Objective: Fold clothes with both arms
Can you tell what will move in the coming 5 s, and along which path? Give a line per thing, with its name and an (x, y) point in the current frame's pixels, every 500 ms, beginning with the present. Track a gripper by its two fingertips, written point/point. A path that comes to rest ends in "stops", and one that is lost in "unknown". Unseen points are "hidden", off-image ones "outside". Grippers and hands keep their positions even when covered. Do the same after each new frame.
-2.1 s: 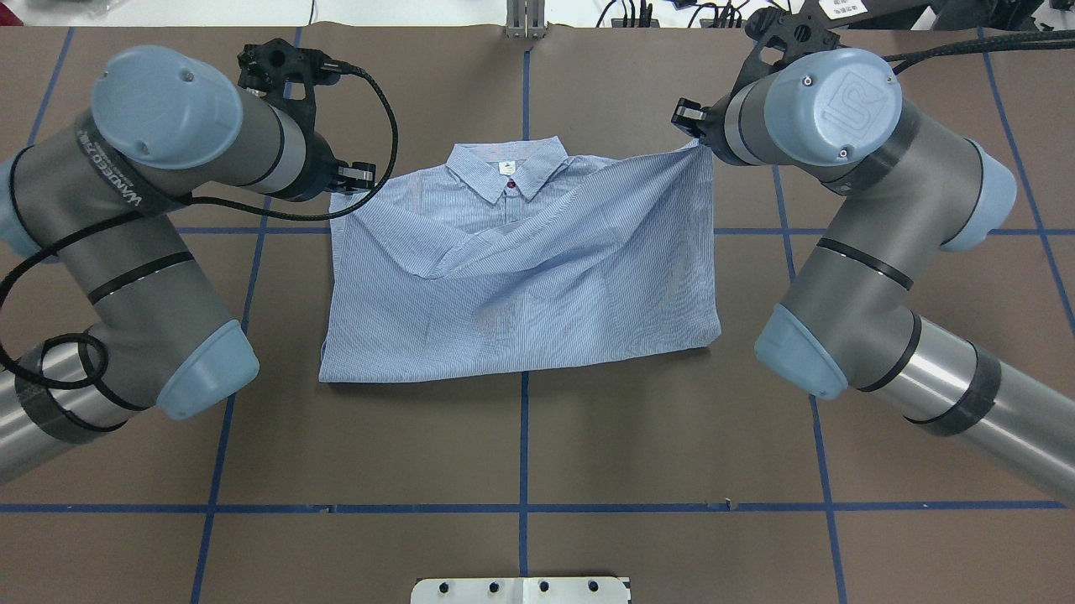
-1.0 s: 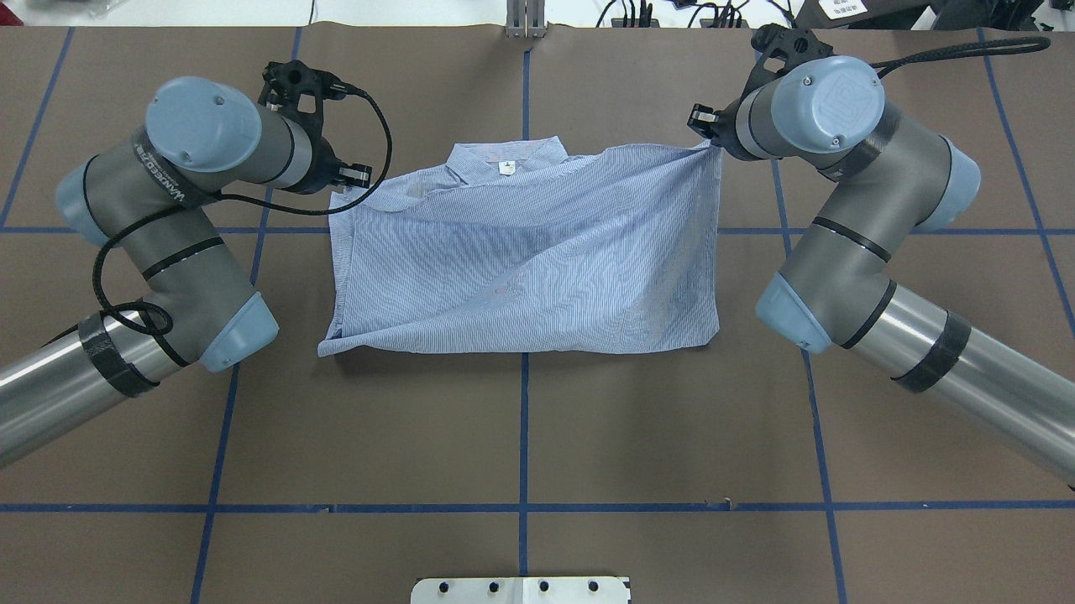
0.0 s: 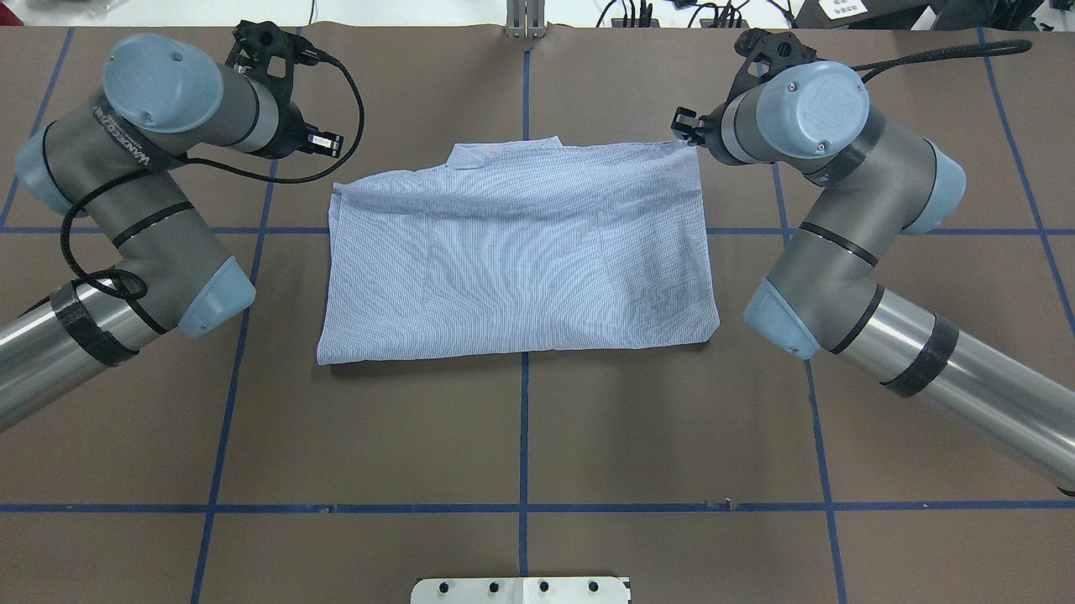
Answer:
light blue striped shirt: (521, 253) (519, 252) (519, 252) (519, 252) (519, 252) (519, 252) (519, 252) (508, 241) (495, 230) (482, 218) (479, 211)
robot's left gripper: (315, 143)/(332, 148) (276, 157)/(333, 177) (265, 269)/(318, 283) (302, 336)/(353, 345) (326, 351)/(363, 357) (332, 351)/(365, 357) (336, 353)/(358, 357) (336, 333)/(337, 333) (288, 239)/(288, 239) (308, 126)/(308, 127) (336, 79)/(338, 79)
robot's right gripper: (693, 140)/(712, 146) (669, 133)/(729, 150) (669, 132)/(729, 149) (669, 131)/(729, 148) (668, 131)/(728, 148) (668, 131)/(728, 148) (669, 132)/(729, 148) (668, 132)/(728, 149) (666, 135)/(726, 153) (660, 137)/(721, 155) (651, 142)/(712, 161)

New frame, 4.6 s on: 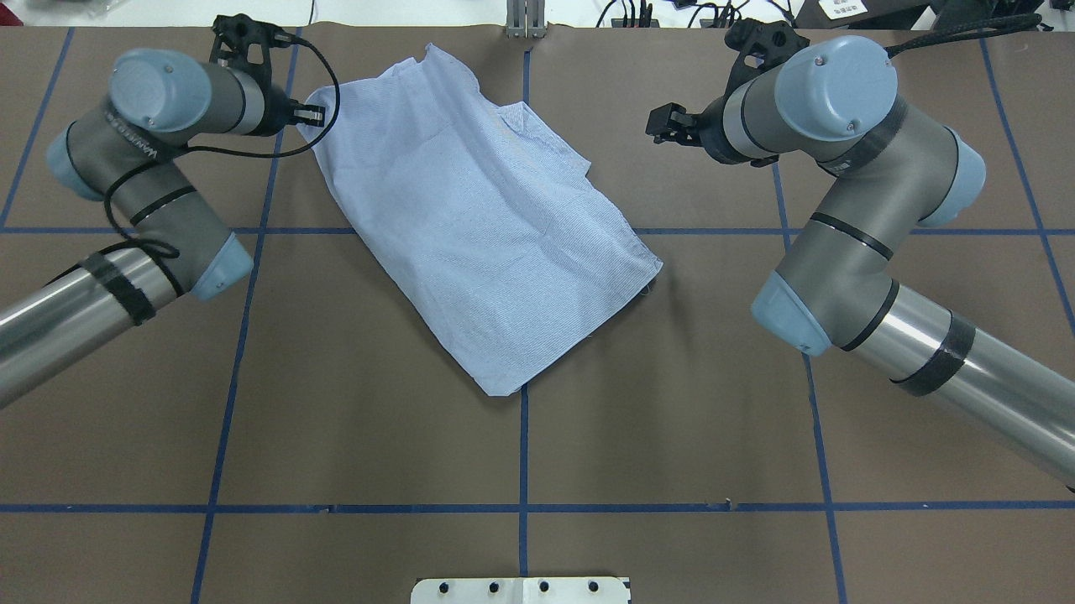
robot's left gripper: (314, 115)/(314, 115) (336, 74)/(338, 74) (292, 64)/(334, 77) (272, 70)/(326, 86) (268, 77)/(322, 94) (264, 84)/(318, 101) (264, 85)/(317, 102) (262, 86)/(316, 102) (262, 86)/(316, 103) (263, 86)/(317, 103) (273, 100)/(327, 111)
robot's right gripper: (659, 137)/(719, 155) (650, 144)/(710, 163) (635, 160)/(692, 187) (617, 213)/(668, 249) (595, 264)/(644, 301) (590, 281)/(638, 318) (592, 279)/(639, 315) (582, 271)/(627, 304) (581, 273)/(620, 302) (592, 282)/(600, 288) (583, 278)/(585, 279)

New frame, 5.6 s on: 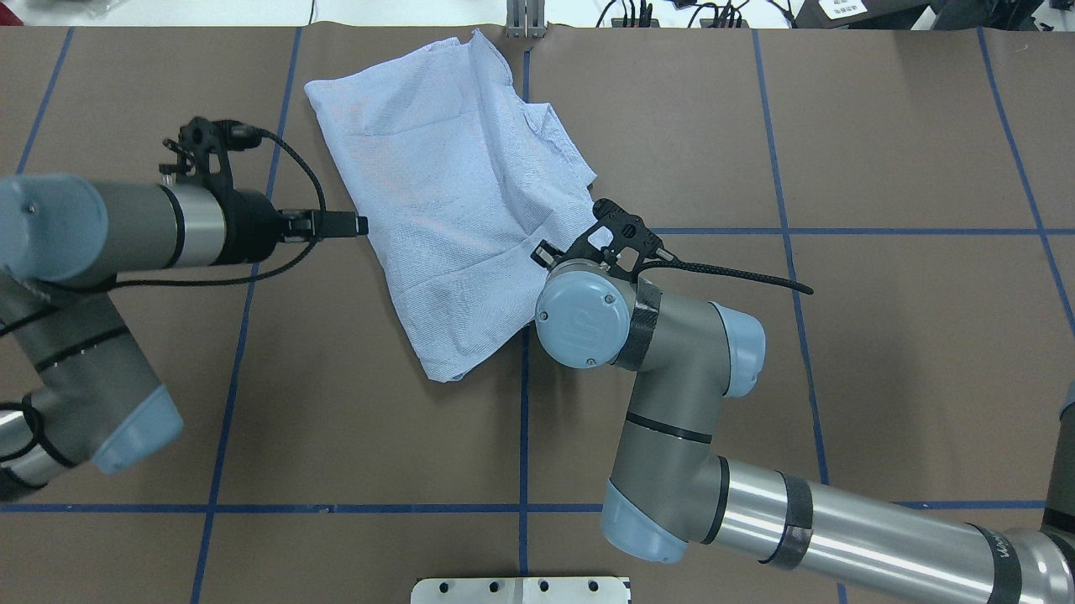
light blue striped shirt: (465, 198) (465, 198) (465, 198) (465, 198) (467, 199) (472, 201) (499, 262) (530, 331) (522, 312) (522, 308) (522, 302)
robot's left gripper: (314, 223)/(367, 223) (359, 322)/(407, 304) (401, 362)/(441, 344) (424, 375)/(464, 358) (442, 361)/(455, 355) (461, 357)/(461, 357) (479, 363)/(479, 363) (457, 375)/(457, 375) (436, 311)/(436, 311) (427, 264)/(428, 264) (430, 246)/(430, 246)
robot's right gripper: (576, 270)/(578, 272) (575, 264)/(577, 266) (575, 263)/(577, 265) (577, 264)/(579, 265) (577, 264)/(579, 266) (591, 268)/(594, 270) (610, 325)/(613, 327) (638, 383)/(641, 385) (622, 317)/(625, 319) (602, 247)/(604, 248) (589, 238)/(591, 240)

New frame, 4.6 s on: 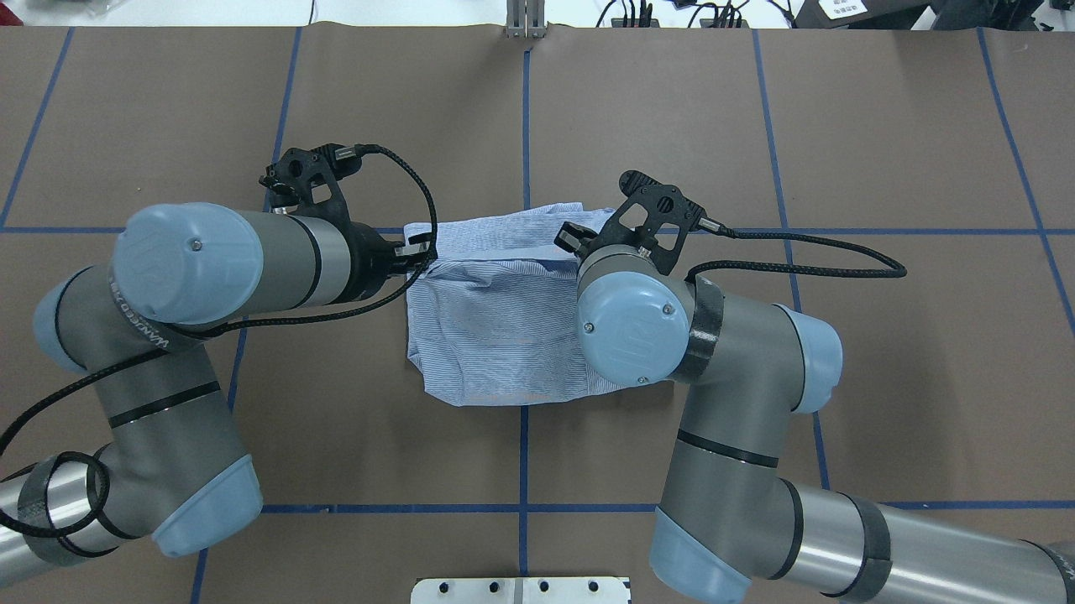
robot's left gripper: (424, 261)/(425, 261) (432, 244)/(433, 244) (431, 236)/(431, 235) (433, 233)/(433, 232) (425, 224)/(442, 222) (376, 205)/(433, 210) (394, 275)/(446, 287) (408, 315)/(450, 338) (414, 322)/(446, 350) (431, 335)/(441, 344) (418, 354)/(419, 355)
robot's right gripper: (603, 244)/(605, 246) (585, 237)/(587, 239) (585, 236)/(588, 237) (586, 236)/(589, 237) (559, 215)/(589, 229) (535, 194)/(594, 218) stops

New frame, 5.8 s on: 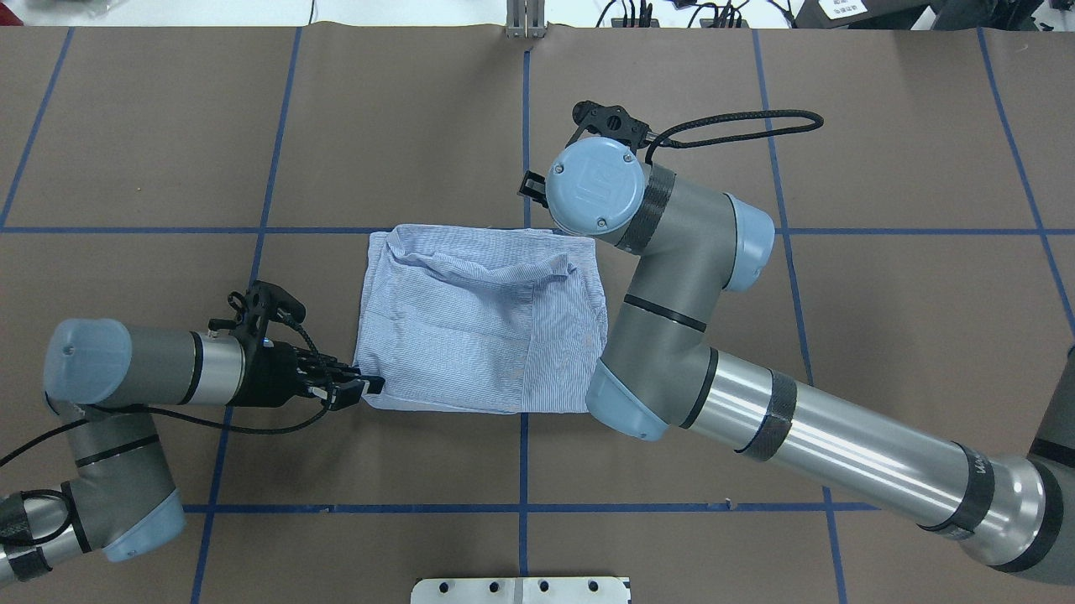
robot's left gripper: (378, 377)/(383, 382) (341, 318)/(381, 339) (385, 281)/(439, 302) (352, 237)/(404, 263) (262, 187)/(307, 224) (233, 173)/(278, 212) (183, 162)/(231, 199) outside/(29, 144) outside outside outside
robot's right gripper: (545, 198)/(604, 221) (544, 199)/(604, 222) (517, 233)/(578, 255) (483, 303)/(546, 307) (481, 273)/(541, 271) (488, 197)/(545, 197) (501, 124)/(564, 128) (682, 118)/(749, 114) (929, 141)/(997, 124) outside outside

